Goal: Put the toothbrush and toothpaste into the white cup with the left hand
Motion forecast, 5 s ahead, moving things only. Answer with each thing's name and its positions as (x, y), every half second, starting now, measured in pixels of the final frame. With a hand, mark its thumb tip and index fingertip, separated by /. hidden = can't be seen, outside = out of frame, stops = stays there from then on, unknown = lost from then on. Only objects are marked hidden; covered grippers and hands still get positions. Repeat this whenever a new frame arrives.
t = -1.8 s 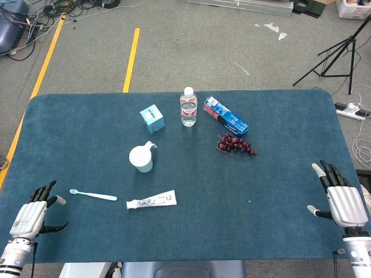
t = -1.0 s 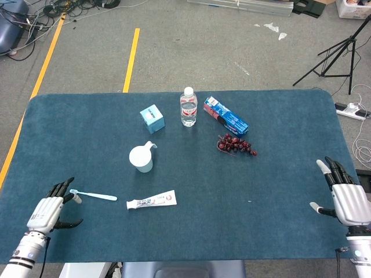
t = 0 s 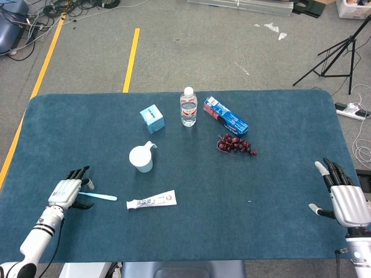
light blue toothbrush: (93, 195) (93, 195) (93, 195) (95, 194) (92, 192) (86, 182) (85, 165) (93, 157) (104, 158) (112, 158) (119, 159)
left robot hand: (93, 204)/(93, 189) (96, 202)/(94, 190) (94, 199)/(91, 191) (93, 197)/(90, 192) (92, 196)/(88, 191) (84, 187)/(80, 182) (82, 170)/(78, 166) (90, 162)/(86, 157) (99, 162)/(96, 157) (107, 162)/(104, 157) (115, 163)/(113, 158)
right robot hand: (310, 205)/(316, 162) (310, 204)/(317, 162) (310, 204)/(317, 162) (310, 204)/(317, 162) (310, 204)/(317, 162) (310, 204)/(317, 162) (313, 203)/(321, 160) (317, 202)/(326, 159) stops

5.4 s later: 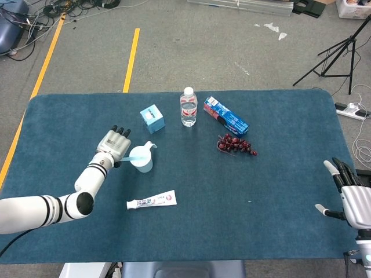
light blue toothbrush: (123, 159) (131, 154) (136, 149) stops
left robot hand: (120, 163)/(119, 158) (127, 161)/(128, 153) (130, 162)/(138, 145) (130, 174)/(141, 151) (124, 199)/(129, 182) (130, 203)/(131, 189) (136, 204)/(136, 191) (138, 199)/(136, 186) (140, 204)/(140, 190) (140, 208)/(141, 191) (139, 209)/(140, 193)
right robot hand: (316, 205)/(325, 162) (315, 206)/(323, 162) (313, 207)/(320, 163) (313, 207)/(321, 164) (318, 205)/(329, 162) (325, 203)/(338, 159) (331, 201)/(348, 156) (333, 200)/(351, 156) (334, 200)/(352, 156) (335, 200)/(353, 156) (336, 200)/(355, 156)

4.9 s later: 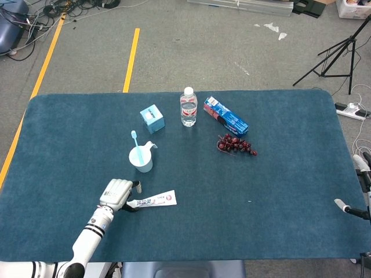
white toothpaste tube: (153, 200) (153, 200) (153, 200) (153, 200) (153, 200) (150, 198) (140, 196) (128, 194) (120, 188) (110, 178) (103, 168)
left robot hand: (139, 209)/(140, 192) (141, 209)/(141, 194) (142, 208)/(141, 195) (142, 207)/(139, 197) (141, 207)/(137, 199) (138, 205)/(134, 198) (129, 203)/(127, 195) (120, 200)/(117, 192) (112, 195)/(110, 187) (102, 185)/(101, 177) (94, 175)/(93, 167)

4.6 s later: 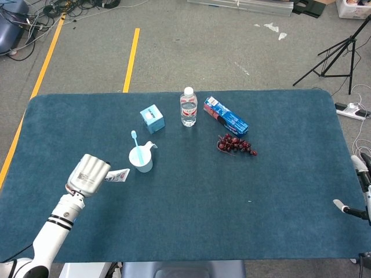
light blue toothbrush: (138, 148) (138, 148) (138, 148) (138, 148) (138, 148) (139, 147) (140, 147) (140, 148) (143, 149) (149, 150) (152, 151)
white toothpaste tube: (108, 176) (101, 166) (109, 155) (120, 154) (129, 155) (135, 156) (138, 157) (139, 157) (142, 158) (147, 158) (149, 158)
white cup with handle: (142, 158) (142, 158) (142, 158) (142, 158) (142, 158) (142, 158) (142, 158) (142, 158) (145, 158) (150, 159) (151, 159)
left robot hand: (100, 183)/(99, 175) (92, 173)/(91, 165) (100, 161)/(99, 153) (111, 159)/(111, 151) (121, 159)/(121, 151) (127, 158)/(128, 150) (131, 158)/(133, 149) (133, 158)/(135, 150) (137, 158)/(139, 150) (143, 158)/(144, 150) (146, 159)/(147, 150)
right robot hand: (334, 200)/(352, 156) (333, 201)/(350, 157) (333, 201)/(351, 157) (333, 202)/(351, 158) (333, 202)/(350, 158) (333, 202)/(350, 158) (332, 202)/(348, 158) (331, 203)/(346, 159) stops

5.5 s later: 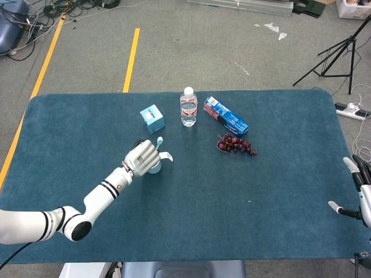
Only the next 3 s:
left robot hand: (147, 159)/(148, 151) (150, 160)/(153, 152) (153, 162)/(163, 152) (153, 163)/(165, 152) (151, 164)/(164, 151) (138, 171)/(152, 155) (93, 181)/(99, 156)

